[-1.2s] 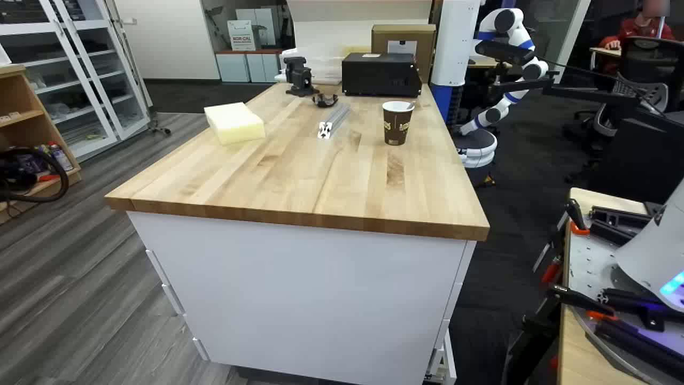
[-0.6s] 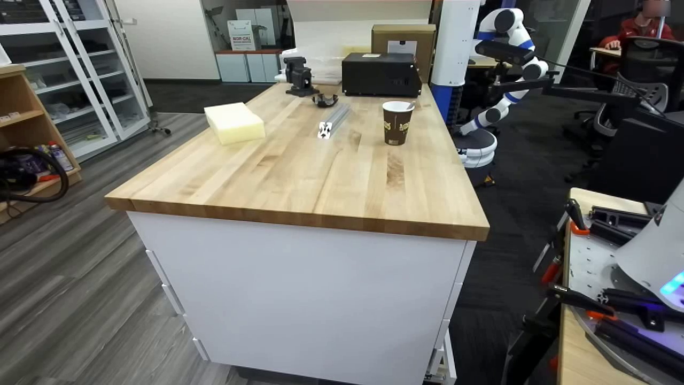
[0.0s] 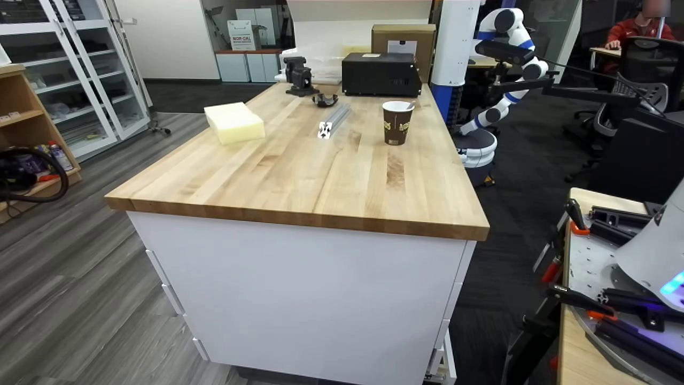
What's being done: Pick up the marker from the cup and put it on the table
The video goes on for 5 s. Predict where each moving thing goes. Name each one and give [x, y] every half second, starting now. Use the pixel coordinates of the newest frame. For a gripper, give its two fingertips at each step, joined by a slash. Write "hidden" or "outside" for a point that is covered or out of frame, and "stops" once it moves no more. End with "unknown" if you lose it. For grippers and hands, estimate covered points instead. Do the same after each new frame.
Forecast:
gripper: [590, 46]/[592, 34] [534, 53]/[525, 57] [477, 56]/[460, 62] [447, 69]/[427, 74] [434, 77]/[415, 85] [435, 73]/[414, 77] [427, 84]/[406, 81] [428, 93]/[406, 92] [424, 98]/[403, 98] [419, 100]/[399, 100] [416, 110]/[399, 111]

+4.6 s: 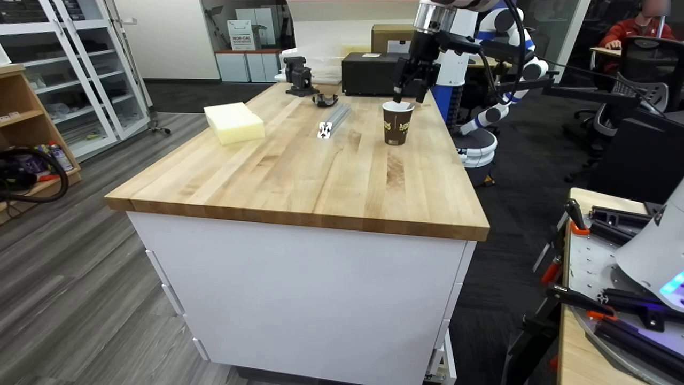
gray marker with black cap: [401, 121] [400, 121] [398, 120] [396, 119] [395, 118] [395, 113] [394, 104] [394, 95] [394, 83] [395, 69] [392, 75]
gripper: [419, 101]/[398, 102] [414, 110]/[399, 111] [414, 109]/[401, 111] [413, 106]/[401, 108] [410, 103]/[403, 104] [408, 102]/[405, 102] [408, 99]/[405, 99] [407, 84]/[404, 85] [410, 61]/[407, 61] [412, 45]/[410, 45] [412, 49]/[410, 49]

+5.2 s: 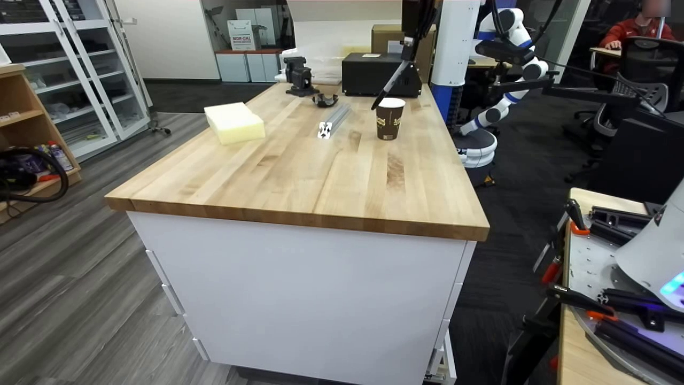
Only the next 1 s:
gray marker with black cap: [390, 84] [390, 110] [429, 191]
gripper: [408, 60]/[406, 60] [406, 79]/[404, 79] [412, 82]/[405, 83]

